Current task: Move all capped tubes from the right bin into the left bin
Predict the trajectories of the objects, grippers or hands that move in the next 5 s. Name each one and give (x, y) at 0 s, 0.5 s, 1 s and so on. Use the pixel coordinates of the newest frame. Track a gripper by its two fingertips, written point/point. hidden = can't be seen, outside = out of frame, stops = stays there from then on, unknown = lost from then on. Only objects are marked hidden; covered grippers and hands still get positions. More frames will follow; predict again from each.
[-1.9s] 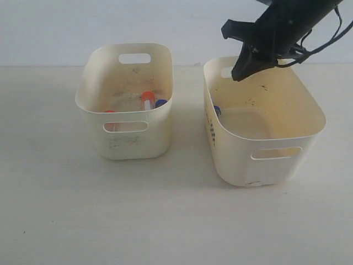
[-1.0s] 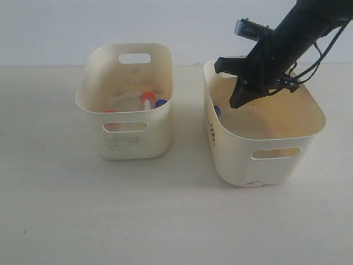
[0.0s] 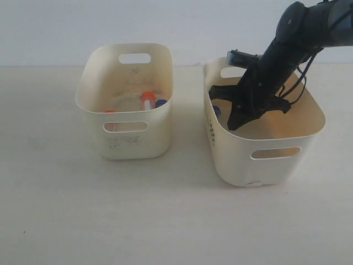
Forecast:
robot's right gripper: (230, 125)/(230, 125) (219, 124)/(244, 127) (215, 125)/(246, 128) (215, 127)/(246, 131) (215, 127)/(246, 131) (211, 127)/(250, 131) (211, 128)/(250, 132) (210, 129)/(250, 133) (216, 130)/(240, 134) (219, 131)/(232, 133) (220, 131)/(232, 133)

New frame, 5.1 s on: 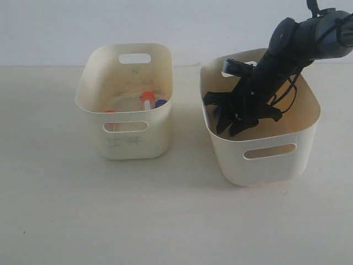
blue-capped clear tube: (223, 128) (222, 127) (223, 127) (220, 127) (220, 127) hidden (215, 128) (215, 128) (217, 118) (223, 97) (207, 56)
robot's right gripper: (220, 131)/(232, 133) (229, 111)/(229, 111) (217, 104)/(242, 107) (216, 115)/(236, 118) (213, 125)/(239, 129) (208, 126)/(230, 131) (209, 127)/(223, 130) (209, 127)/(221, 130) (211, 114)/(223, 117) (215, 96)/(228, 98) (225, 31)/(240, 35)

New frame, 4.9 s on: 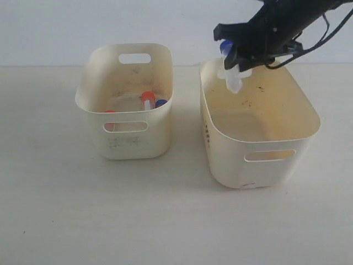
blue-capped clear tube: (231, 66) (143, 26) (133, 76) (122, 126) stops
orange-capped clear tube: (148, 110) (148, 110) (146, 106) (145, 103) (148, 103) stops
robot's right gripper: (224, 61)/(238, 63) (132, 9)/(149, 17) (112, 49)/(142, 59) (127, 45)/(133, 47) (192, 87)/(192, 87) (233, 103)/(234, 103) (249, 98)/(249, 98) outside outside outside outside

